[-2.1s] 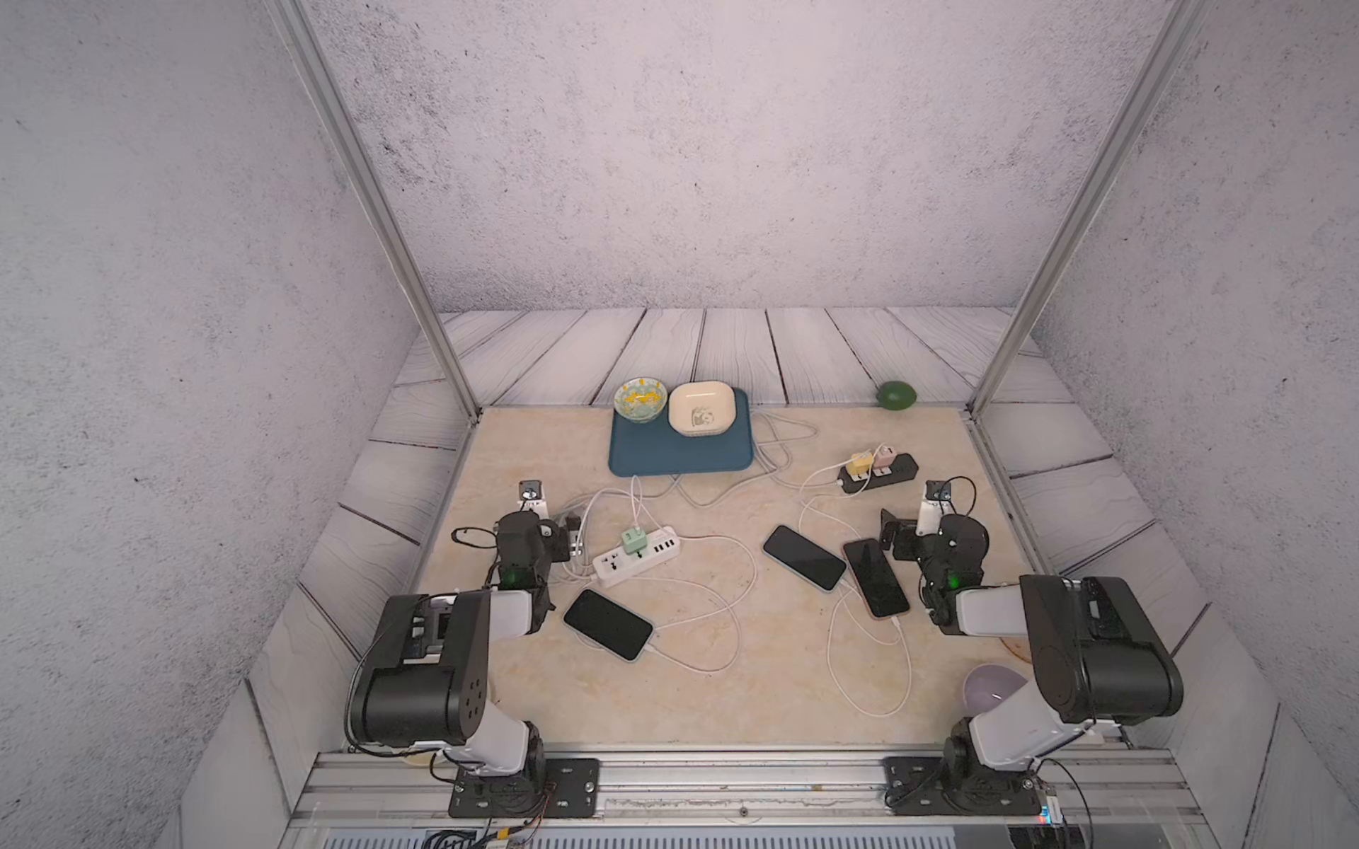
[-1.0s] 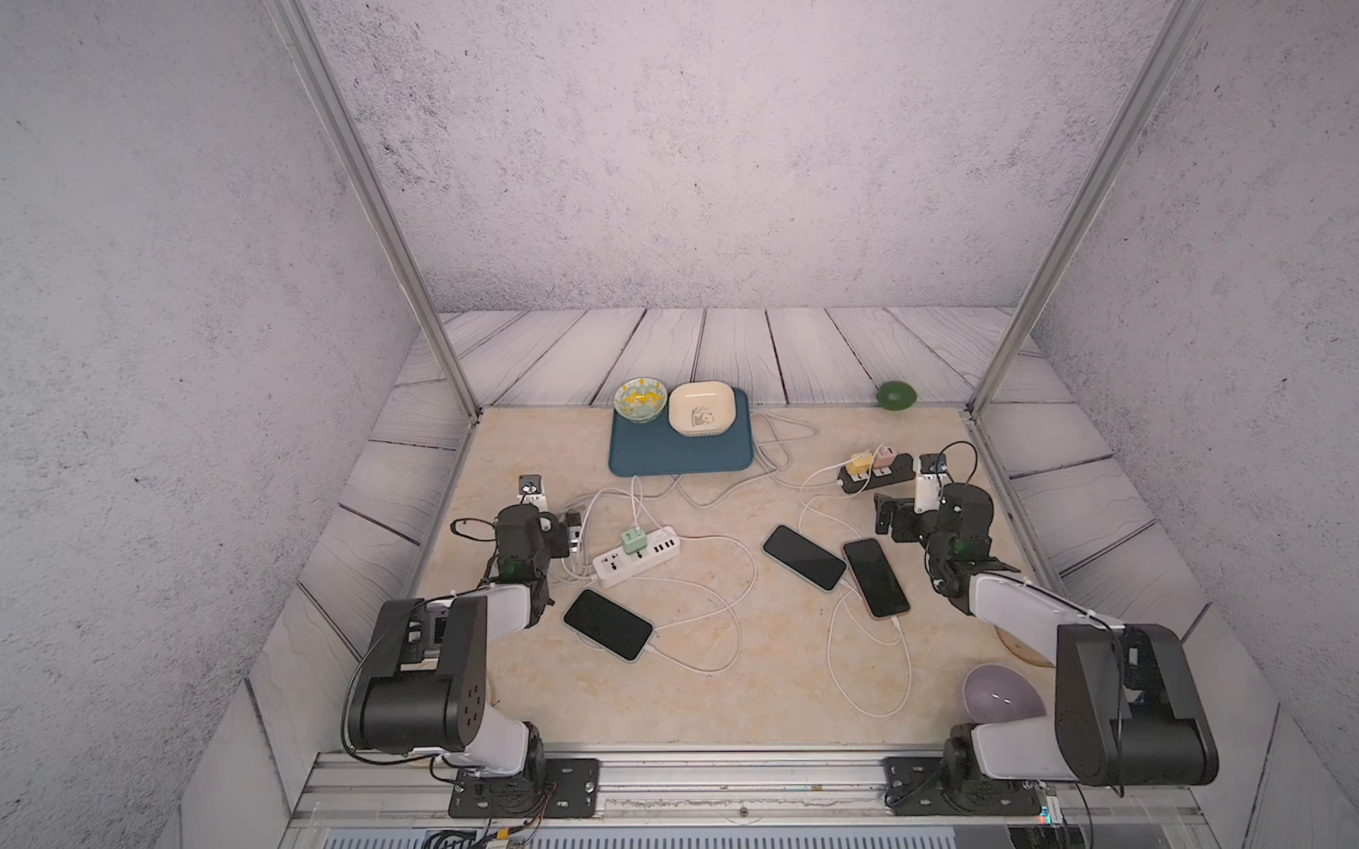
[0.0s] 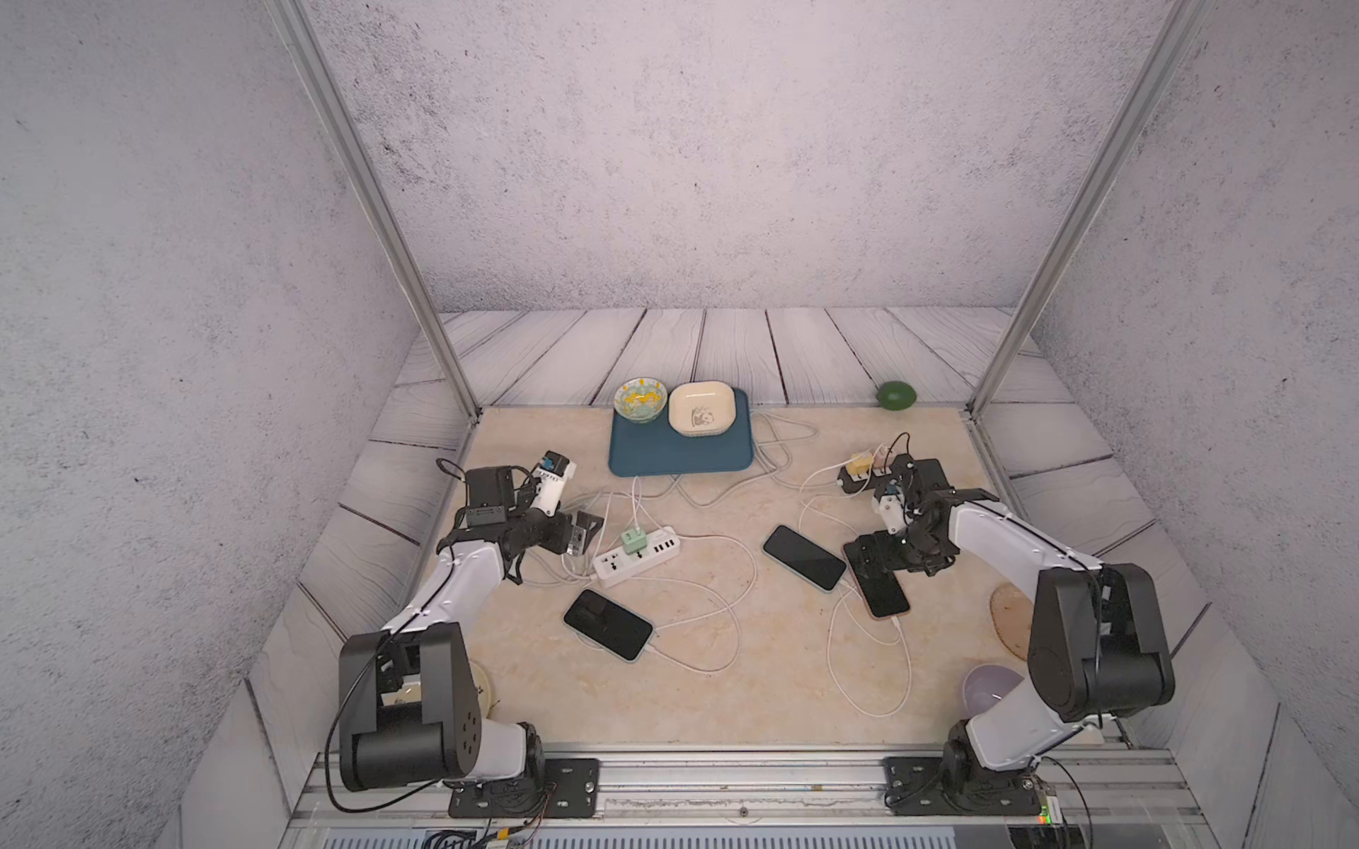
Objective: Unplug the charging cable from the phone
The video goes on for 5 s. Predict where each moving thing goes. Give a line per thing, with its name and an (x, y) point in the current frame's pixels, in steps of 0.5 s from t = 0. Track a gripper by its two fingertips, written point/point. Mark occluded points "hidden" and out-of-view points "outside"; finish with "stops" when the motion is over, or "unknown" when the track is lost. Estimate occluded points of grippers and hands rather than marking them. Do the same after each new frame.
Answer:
phone in pink case: (875, 577) (875, 577) (875, 577) (877, 577) (854, 540) (806, 505) (756, 480) (722, 488) (703, 501) (694, 503) (692, 504)
white charging cable of pink phone: (835, 609) (835, 609) (835, 609) (835, 609) (834, 599) (828, 592) (822, 588) (813, 588) stops
robot's left gripper: (559, 504)/(601, 521) (538, 500)/(582, 515) (529, 497)/(575, 512) (524, 488)/(571, 501) (540, 477)/(583, 489) (597, 477)/(623, 496) (665, 507)/(673, 531) (690, 519)/(695, 545) (697, 520)/(703, 546) stops
robot's right gripper: (858, 570)/(907, 564) (854, 580)/(903, 569) (855, 583)/(898, 573) (859, 581)/(894, 572) (845, 532)/(881, 524) (777, 503)/(799, 497) (747, 481)/(756, 475) (716, 490)/(718, 479) (695, 505)/(694, 492) stops

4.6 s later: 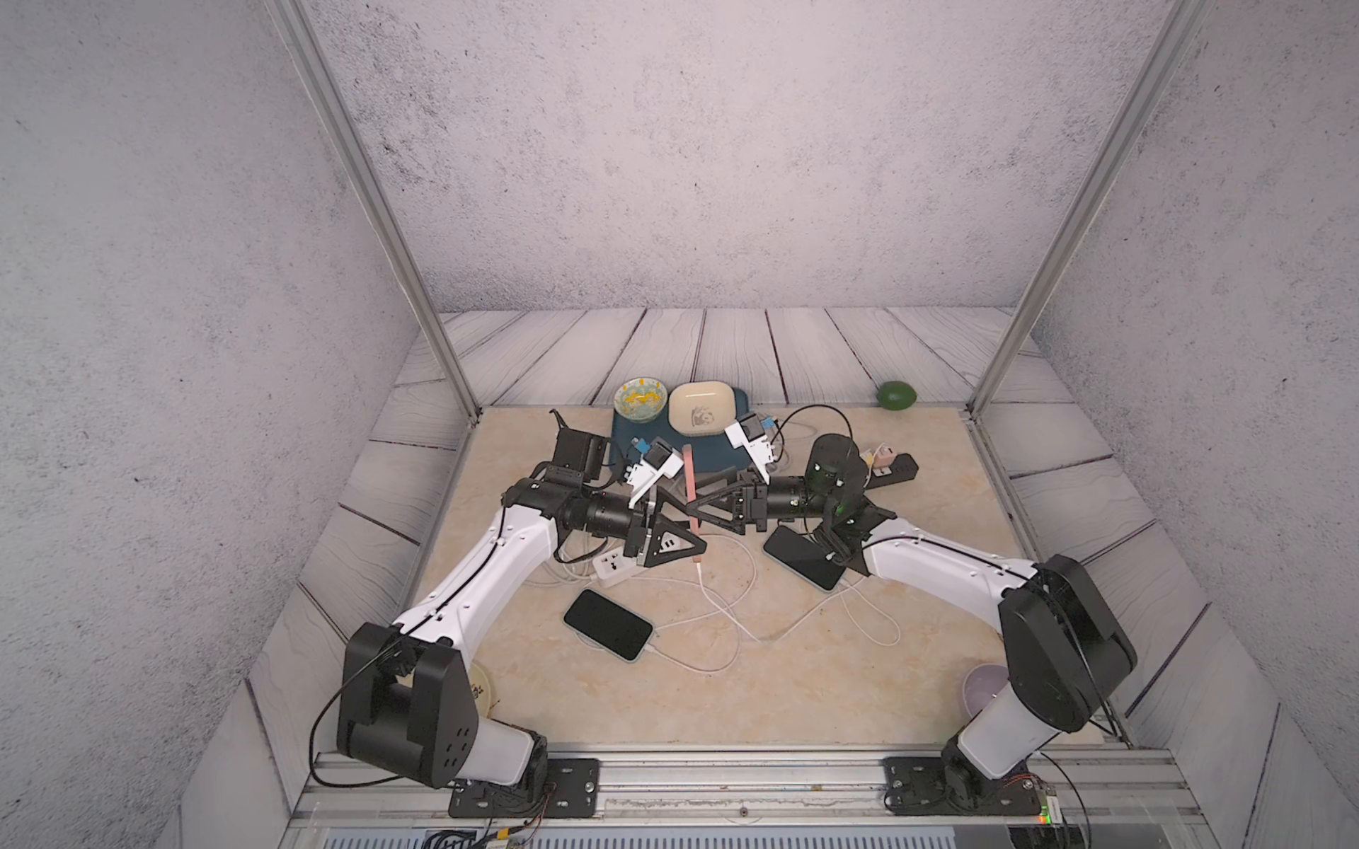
robot's left gripper: (702, 522)/(706, 547) (703, 524)/(706, 546) (702, 530)/(704, 552) (699, 525)/(703, 547) (698, 521)/(702, 543) (694, 517)/(699, 539) (693, 517)/(698, 538) (694, 513)/(698, 532) (694, 516)/(696, 537) (691, 534)/(691, 561) (699, 547)/(696, 578)
robot's right gripper: (686, 507)/(685, 493) (687, 507)/(687, 492) (721, 529)/(725, 500) (709, 581)/(713, 554) (692, 589)/(695, 569) (687, 582)/(687, 580) (686, 585)/(686, 583) (689, 605)/(690, 603) (694, 611)/(701, 587) (711, 581)/(721, 540) (696, 550)/(706, 518)

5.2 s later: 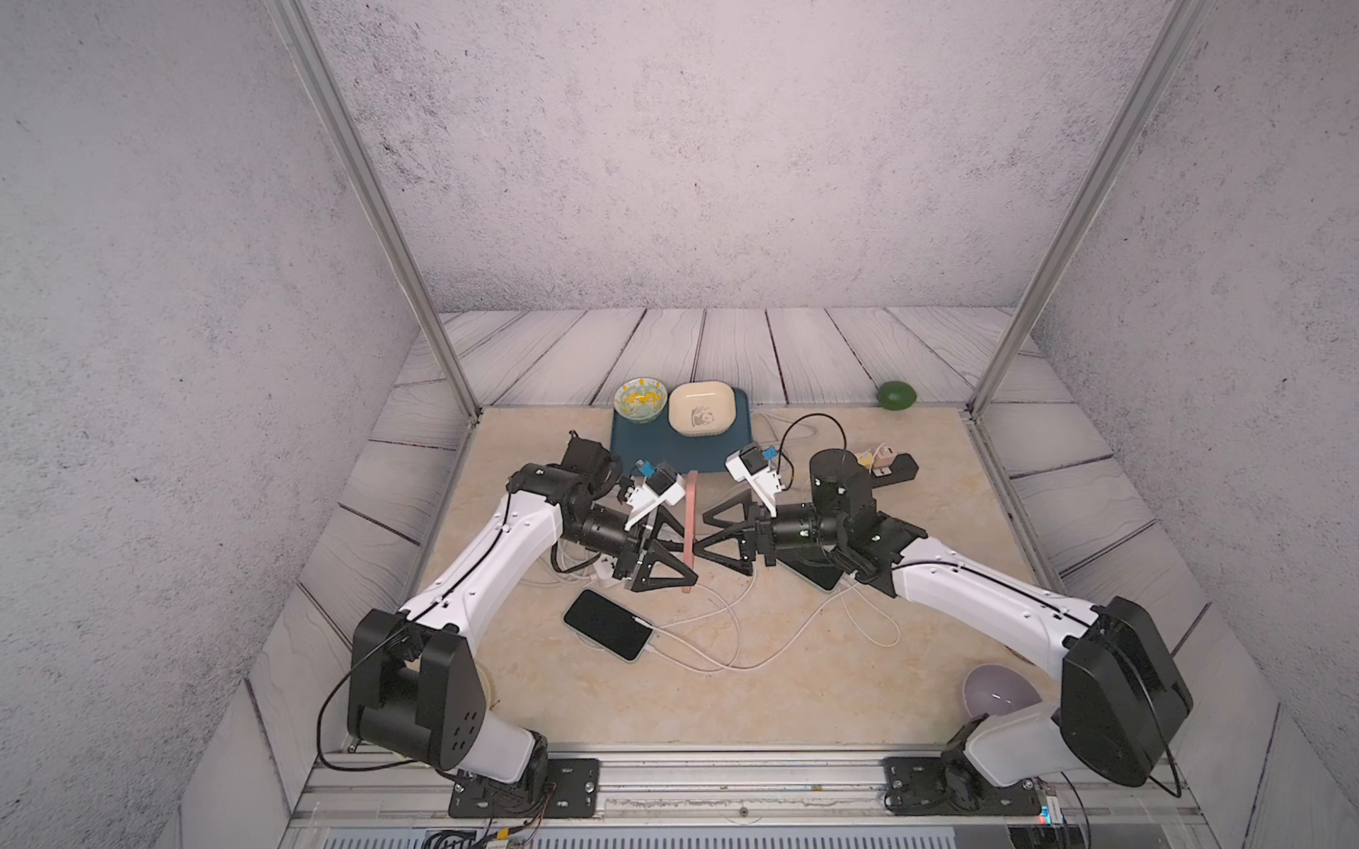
phone in pink case: (688, 531) (688, 531) (690, 531) (692, 533) (721, 534) (749, 534) (798, 541) (864, 556) (887, 564) (909, 573) (909, 573)
robot's right gripper: (693, 549)/(702, 520) (693, 549)/(699, 518) (685, 557)/(689, 524) (683, 552)/(687, 528) (684, 553)/(689, 528) (718, 557)/(730, 540) (778, 551)/(809, 543) (853, 564)/(892, 558) (889, 580)/(929, 577) (890, 578)/(930, 575) (884, 570)/(930, 566)

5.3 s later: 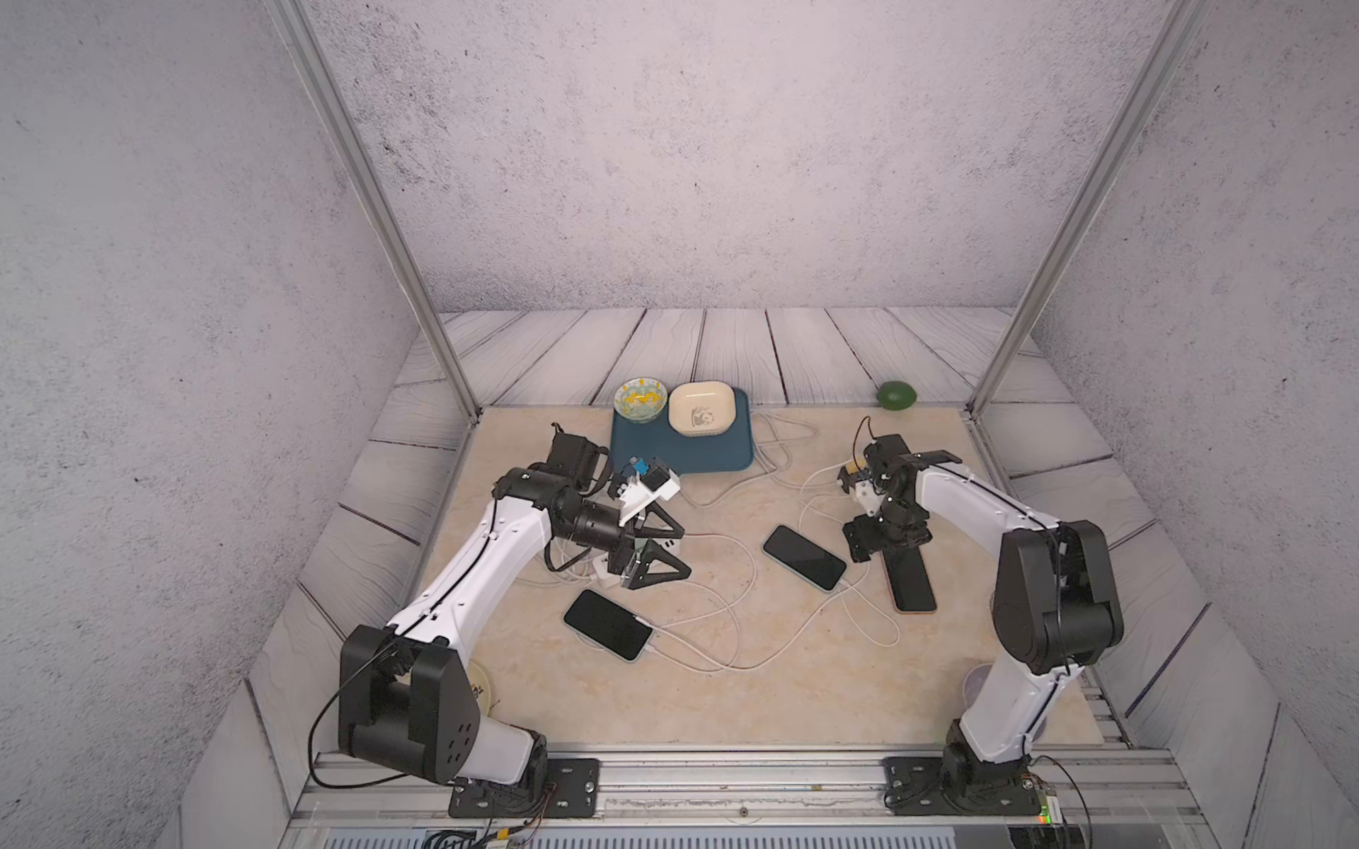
phone in light blue case: (805, 556) (805, 556) (805, 556) (805, 556) (806, 544) (801, 532) (773, 520) (745, 508) (716, 516) (698, 525) (691, 523)
white charging cable of pink phone: (798, 611) (798, 611) (798, 611) (798, 611) (796, 611) (792, 611) (780, 611) (769, 611) stops
white charging cable of blue phone: (854, 556) (854, 556) (854, 556) (854, 556) (849, 556) (840, 556) (814, 554) (789, 552) (775, 553) stops
robot's right gripper: (855, 559)/(898, 546) (810, 571)/(844, 538) (798, 572)/(828, 538) (793, 573)/(819, 542) (794, 569)/(816, 545) (788, 541)/(815, 520) (748, 520)/(773, 514) (736, 508)/(747, 502) (713, 521)/(711, 509) (696, 531)/(692, 515) (686, 534)/(685, 515)

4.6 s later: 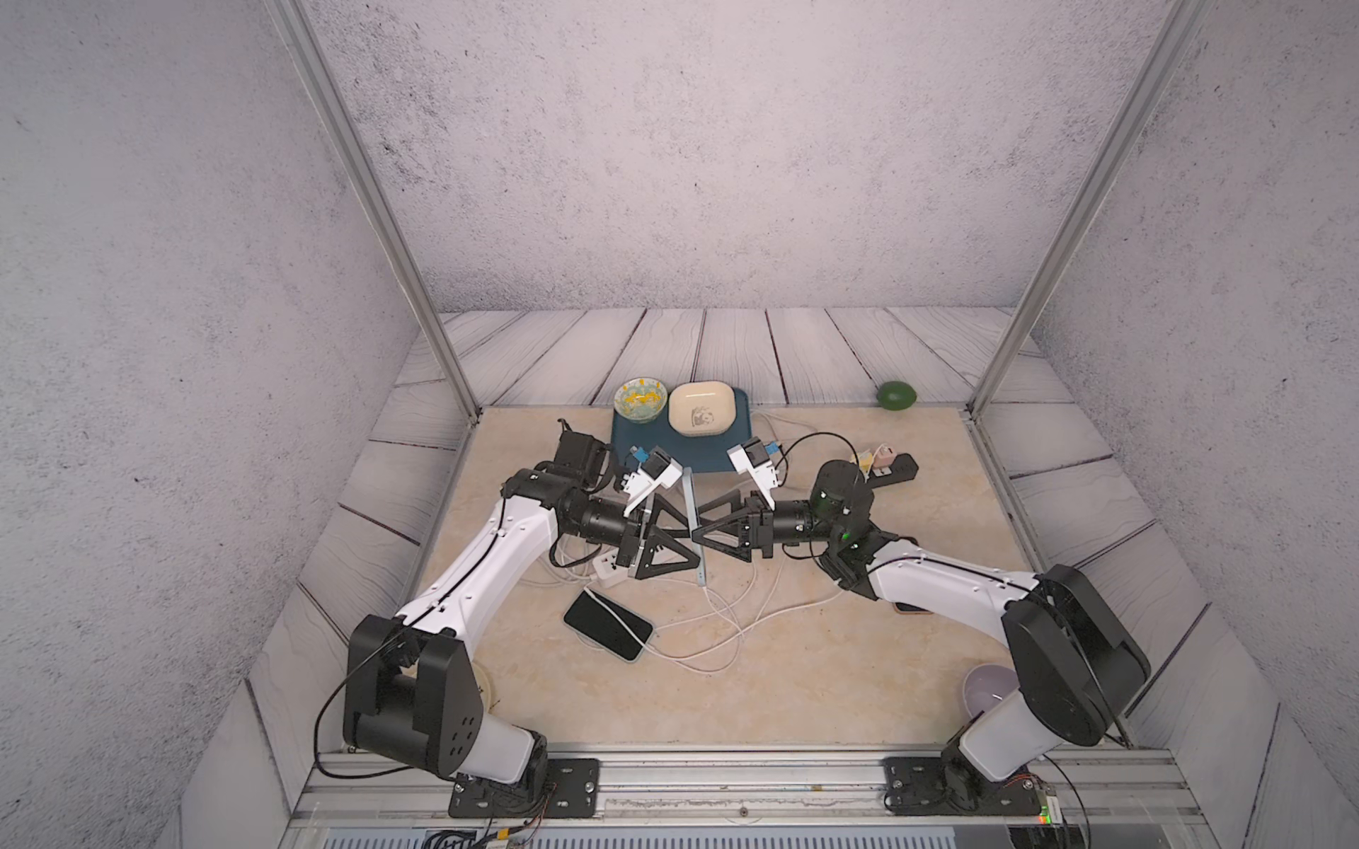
robot's right gripper: (692, 534)/(690, 517) (686, 531)/(685, 512) (686, 529)/(685, 510) (693, 550)/(695, 517) (708, 575)/(712, 537) (704, 601)/(709, 572) (685, 610)/(689, 588) (679, 590)/(680, 587) (679, 594)/(679, 592) (681, 608)/(685, 594) (689, 595)/(700, 560)

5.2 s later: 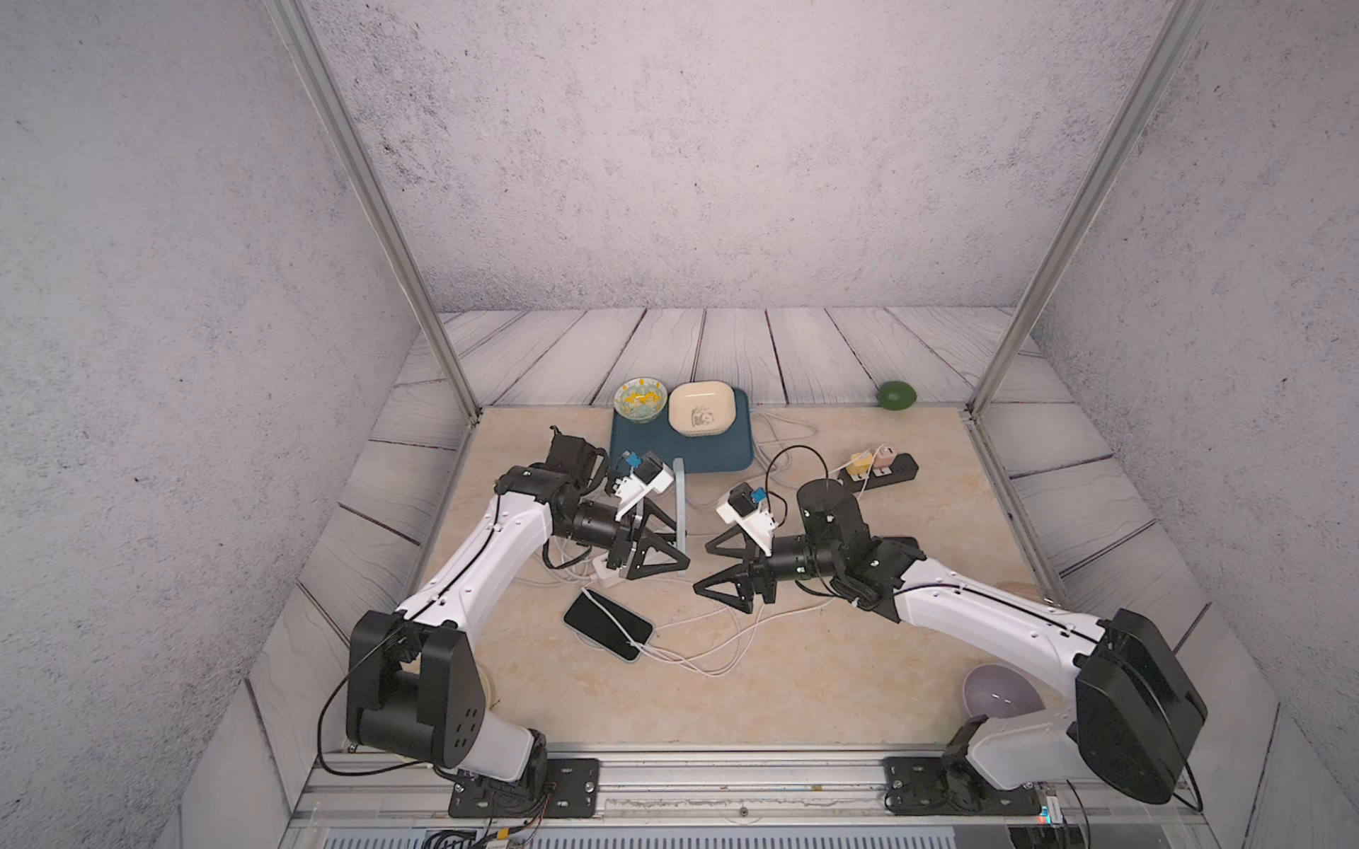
phone in light blue case: (682, 514) (680, 520) (679, 527) (679, 529) (679, 530) (709, 537) (749, 546) (789, 555) (845, 567) (861, 577) (858, 584)
robot's right gripper: (696, 587)/(707, 549) (696, 557)/(706, 522) (682, 541)/(691, 510) (674, 541)/(680, 512) (673, 541)/(675, 518) (674, 545)/(677, 522) (698, 555)/(712, 534) (766, 557)/(796, 549) (833, 570)/(874, 566) (843, 580)/(883, 575) (840, 588)/(879, 583)

